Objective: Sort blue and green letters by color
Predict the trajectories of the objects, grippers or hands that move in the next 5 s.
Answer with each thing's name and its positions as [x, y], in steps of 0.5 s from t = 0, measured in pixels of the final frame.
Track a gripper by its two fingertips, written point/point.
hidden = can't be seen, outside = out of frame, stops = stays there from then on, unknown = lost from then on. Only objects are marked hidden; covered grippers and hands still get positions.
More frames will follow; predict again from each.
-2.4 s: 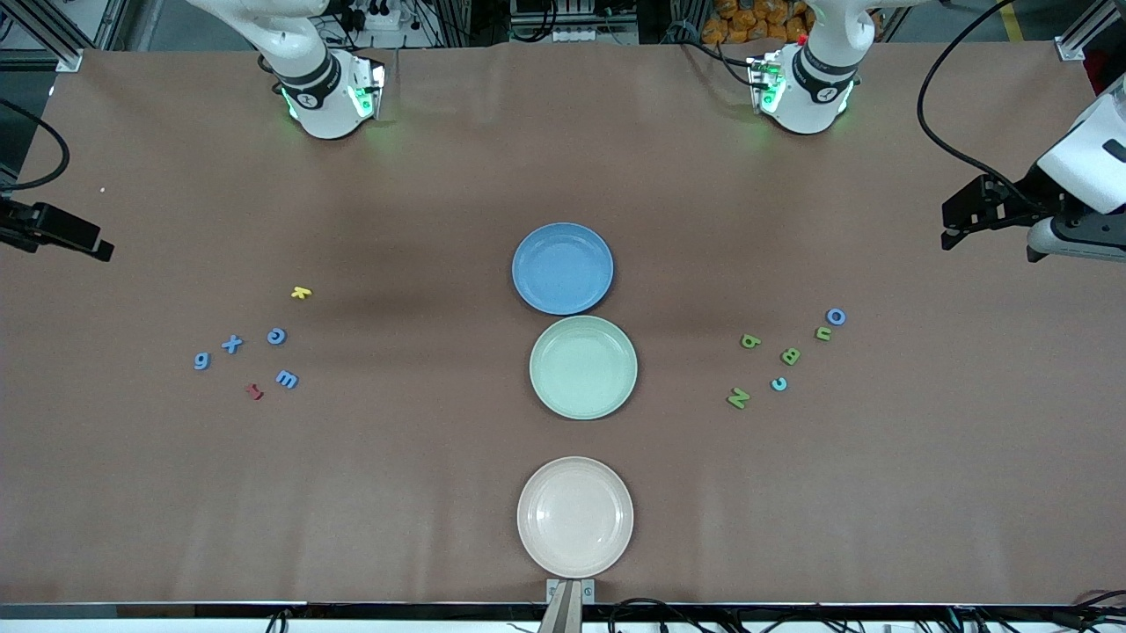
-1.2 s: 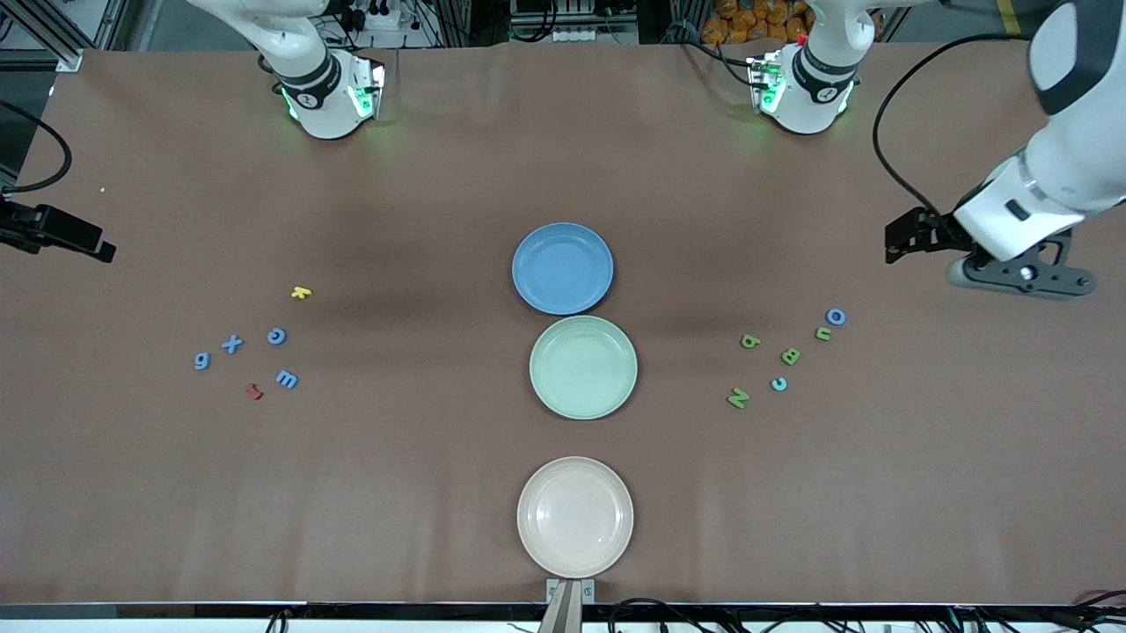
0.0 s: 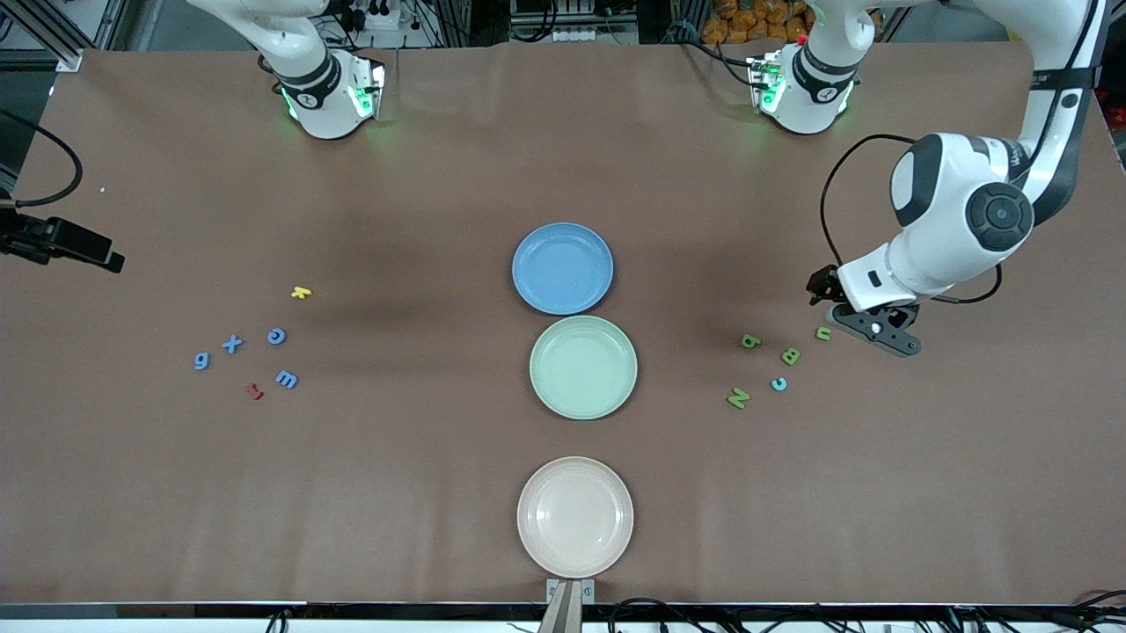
robot's left gripper: [815, 302]/[864, 325] [802, 318]/[847, 343] [789, 331]/[828, 357] [781, 338]/[816, 361] [777, 344]/[804, 363] [780, 348]/[799, 361] [783, 352]/[794, 360] [773, 358]/[785, 367] [722, 354]/[735, 362] [637, 343]/[650, 349] [587, 339]/[601, 344]
robot's right gripper: [54, 258]/[119, 265] [51, 267]/[115, 276] [44, 306]/[99, 322] [58, 332]/[108, 349] [65, 351]/[115, 368] [65, 352]/[114, 369] [66, 352]/[113, 370] [92, 358]/[136, 376] [132, 347]/[170, 370] [177, 330]/[210, 354] [198, 325]/[228, 349]

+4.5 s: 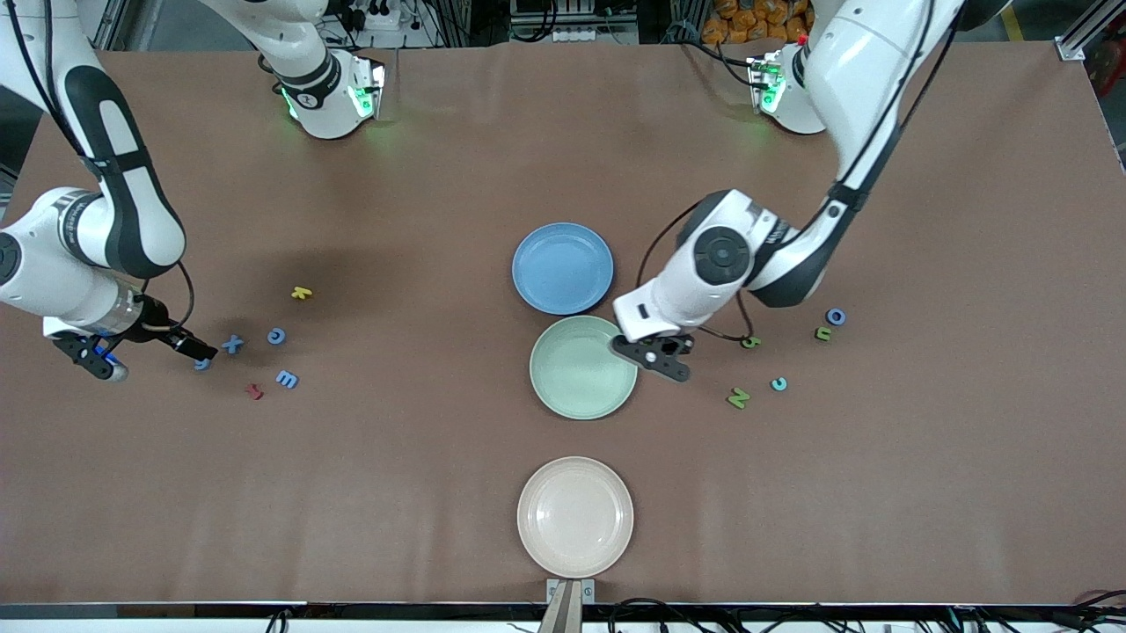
robot's left gripper: [634, 342]/[648, 349] [587, 340]/[600, 344] [576, 343]/[616, 355] [654, 352]/[701, 374] [719, 365]/[759, 388] [724, 371]/[759, 392] [722, 383]/[755, 402] [727, 387]/[758, 404] [728, 389]/[757, 405] [728, 392]/[753, 405] [728, 396]/[744, 404]
robot's right gripper: [178, 330]/[211, 354] [198, 325]/[229, 349] [211, 326]/[241, 350] [218, 327]/[246, 351] [225, 332]/[244, 348] [225, 333]/[243, 348] [225, 334]/[241, 347] [225, 335]/[239, 347] [226, 337]/[236, 346] [226, 338]/[235, 346] [233, 349]/[242, 356]

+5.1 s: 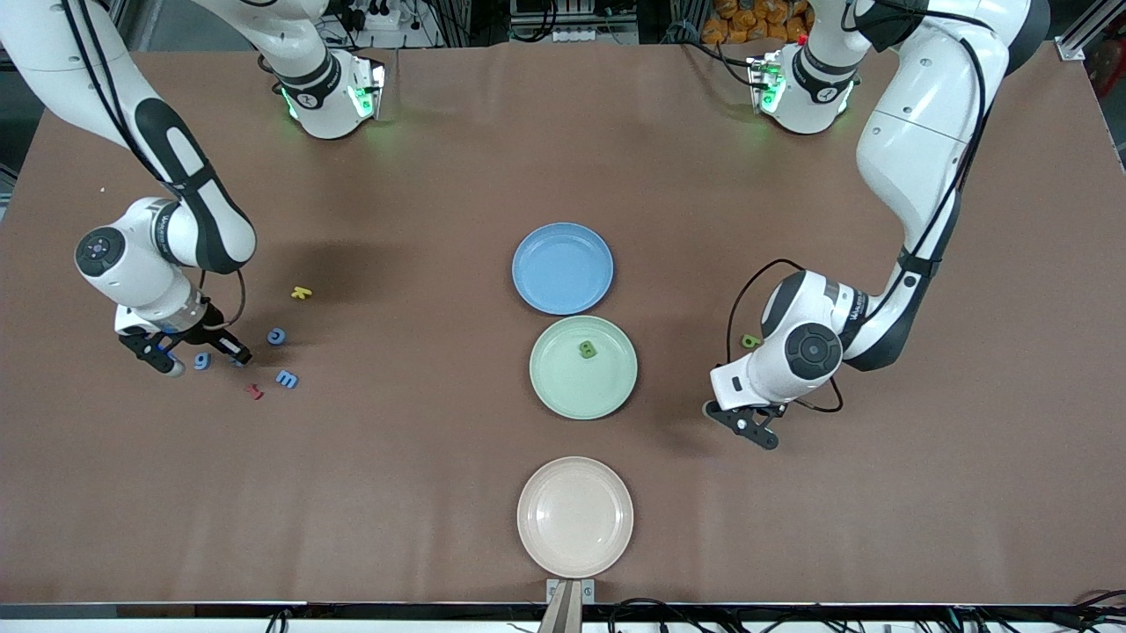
blue letter x: [237, 359] [270, 367] [311, 350] [368, 333] [424, 315] hidden hidden hidden [542, 255] stops
robot's left gripper: [726, 396]/[742, 405] [697, 393]/[713, 401] [633, 367]/[649, 372] [606, 350]/[623, 355] [598, 352]/[638, 362] [651, 366]/[699, 379] [686, 348]/[734, 363] [721, 342]/[768, 357] [727, 333]/[773, 348] stops
robot's right gripper: [236, 352]/[246, 359] [265, 360]/[276, 365] [302, 344]/[315, 348] [364, 329]/[378, 332] [437, 298]/[452, 300] [502, 263]/[516, 265] [536, 239]/[551, 241] [536, 238]/[570, 245] [489, 262]/[532, 278] [374, 328]/[417, 349] [236, 365]/[275, 391]

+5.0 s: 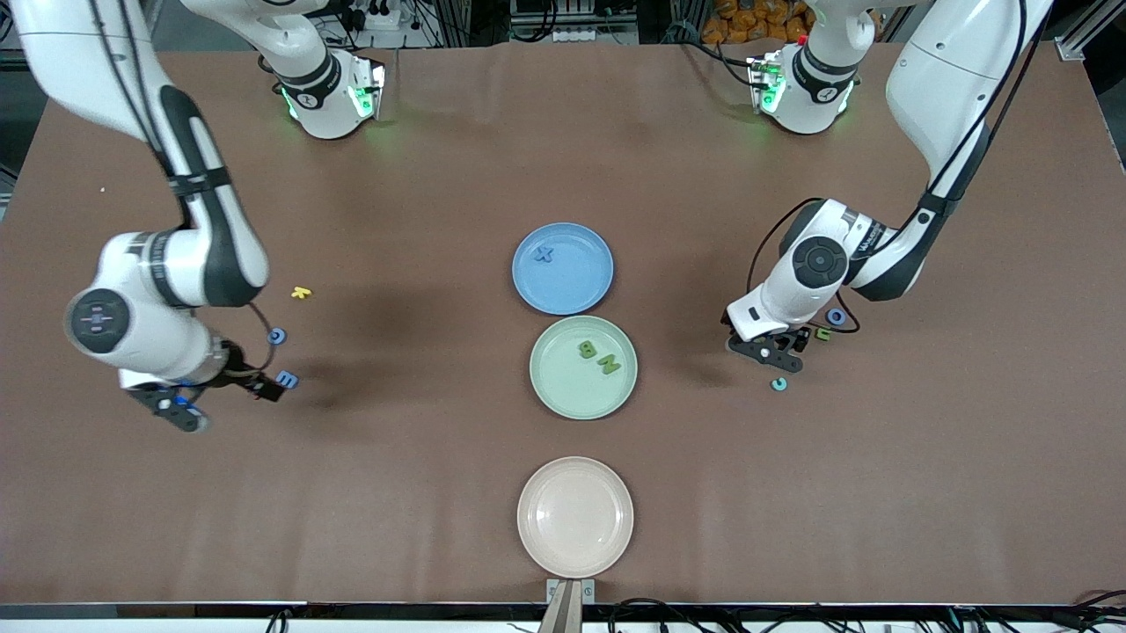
green letter p: hidden hidden hidden hidden hidden [656, 363] [582, 359] [565, 362] stops
robot's left gripper: [734, 331]/[778, 347] [736, 333]/[778, 347] [745, 338]/[770, 347] [750, 342]/[767, 347] [724, 356]/[742, 363] [649, 357]/[668, 364] [569, 347]/[587, 353] [551, 351]/[582, 359] [596, 360]/[645, 371] [708, 361]/[758, 381] [758, 337]/[805, 356]
robot's right gripper: [240, 365]/[279, 390] [186, 376]/[221, 402] [162, 373]/[193, 402] [150, 362]/[191, 377] [168, 351]/[212, 356] [168, 350]/[212, 351] [175, 348]/[219, 349] stops

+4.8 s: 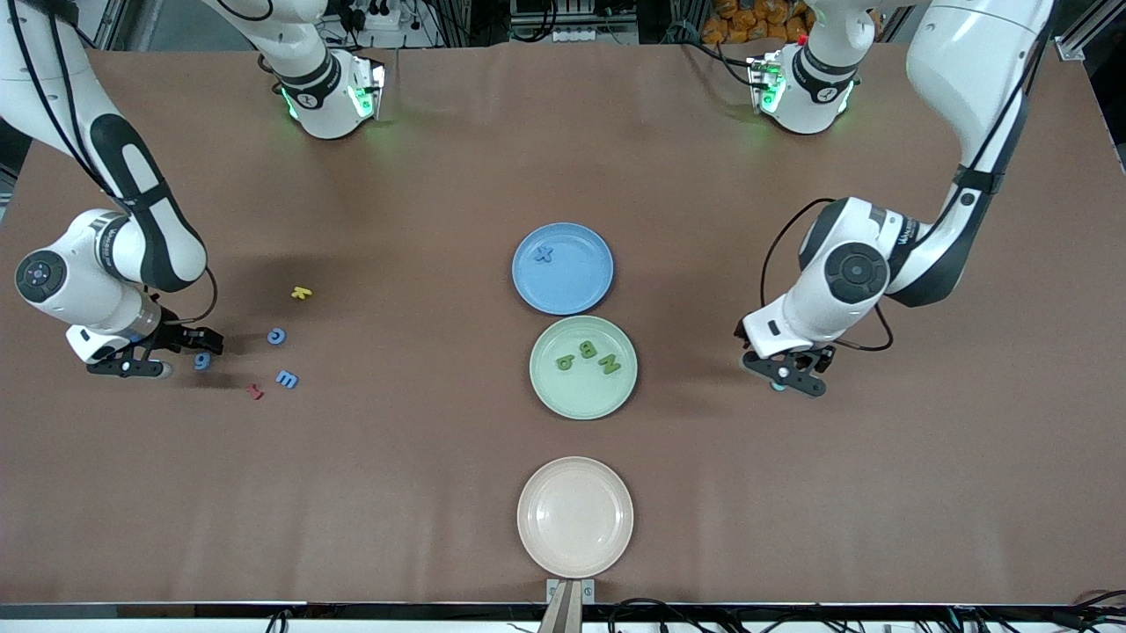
blue letter g: [202, 360] [202, 360] [202, 360] [202, 360] [202, 360] [202, 360] [202, 361] [202, 367] [212, 378] [240, 387] [289, 388]
robot's left gripper: [747, 346]/[795, 366] [775, 333]/[821, 354] [800, 333]/[844, 354] [805, 330]/[843, 348] [807, 328]/[840, 344] [812, 330]/[835, 341] [818, 334]/[830, 340] [793, 340]/[806, 345] [715, 331]/[730, 335] [657, 332]/[671, 335] [614, 347]/[628, 351]
robot's right gripper: [180, 348]/[218, 349] [185, 351]/[221, 353] [193, 355]/[213, 356] [195, 356]/[211, 357] [196, 356]/[209, 357] [196, 355]/[209, 357] [196, 356]/[209, 358] [195, 361]/[207, 363] [206, 369]/[218, 371] [235, 379]/[246, 382] [287, 382]/[299, 386]

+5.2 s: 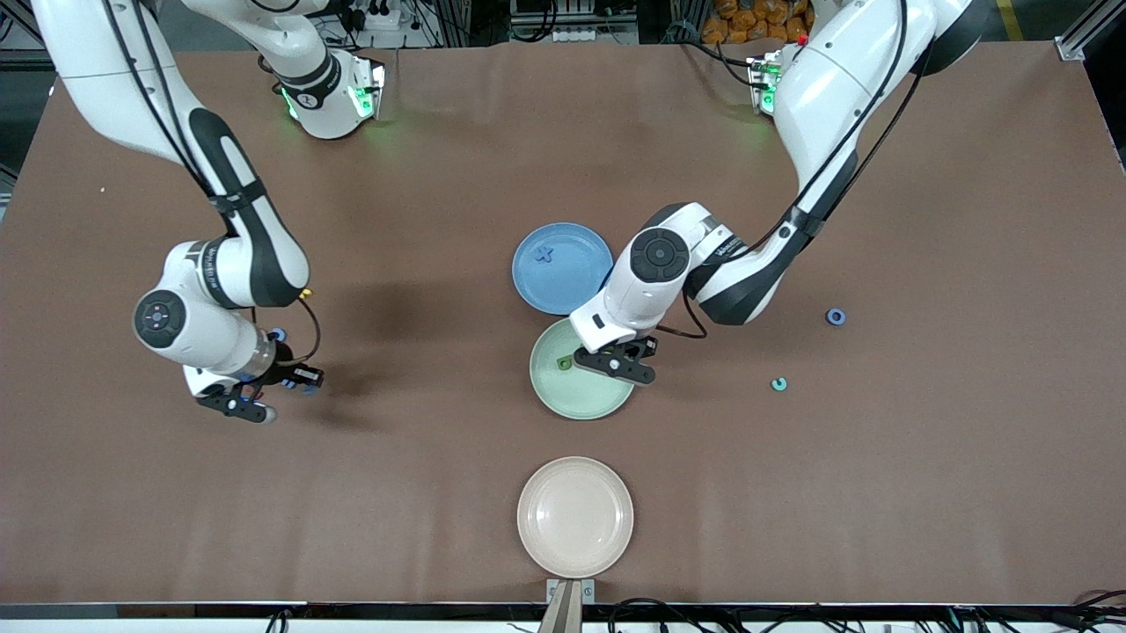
blue letter g: [310, 387] [373, 347] [437, 307] [501, 268] [520, 265] [531, 271] stops
robot's left gripper: [599, 352]/[613, 356] [576, 354]/[614, 366] [603, 376]/[654, 389] [660, 375]/[718, 383] [751, 368]/[817, 373] [832, 335]/[903, 343] [910, 296]/[988, 302] [937, 266]/[1015, 269] [943, 239]/[1023, 242] [946, 225]/[1025, 228] [945, 219]/[1025, 221]
robot's right gripper: [307, 378]/[319, 382] [362, 361]/[374, 364] [410, 306]/[424, 308] [486, 255]/[500, 257] [524, 228]/[540, 231] [548, 242]/[568, 247] [527, 250]/[572, 262] [477, 287]/[522, 305] [398, 334]/[440, 359] [307, 370]/[344, 402] [241, 381]/[273, 416]

